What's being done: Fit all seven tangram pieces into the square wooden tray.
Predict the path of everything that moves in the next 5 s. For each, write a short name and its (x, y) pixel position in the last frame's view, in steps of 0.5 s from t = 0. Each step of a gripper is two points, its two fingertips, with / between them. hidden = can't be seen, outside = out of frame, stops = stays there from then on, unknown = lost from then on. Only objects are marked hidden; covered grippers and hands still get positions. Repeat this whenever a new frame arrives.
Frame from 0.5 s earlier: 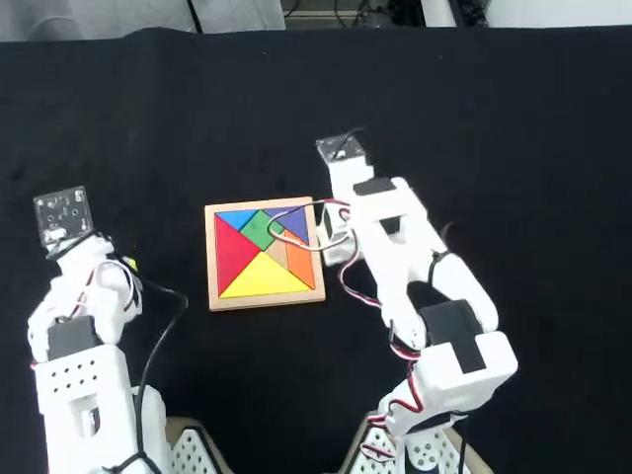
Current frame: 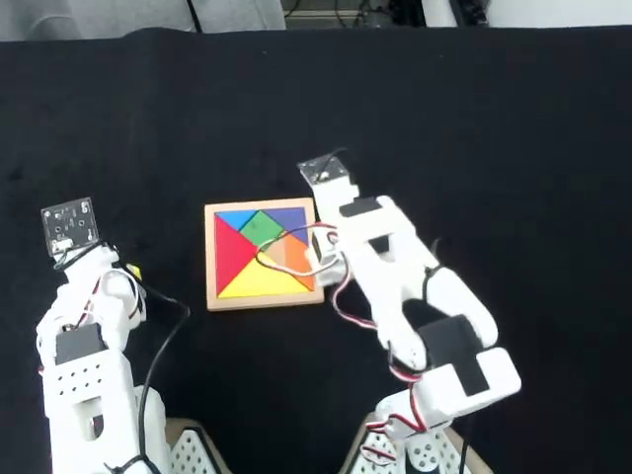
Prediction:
left gripper: (92, 276)/(133, 266) (76, 235)/(121, 223) (60, 193)/(108, 181) (64, 200)/(115, 189) (108, 204)/(159, 199) (111, 228)/(161, 223) (124, 279)/(170, 274) (135, 312)/(179, 309) stops
right gripper: (318, 240)/(324, 238) (374, 190)/(380, 188) (430, 139)/(437, 138) (441, 185)/(449, 184) (434, 203)/(441, 202) (432, 232)/(438, 232) (416, 278)/(423, 278) (403, 309)/(409, 308) stops

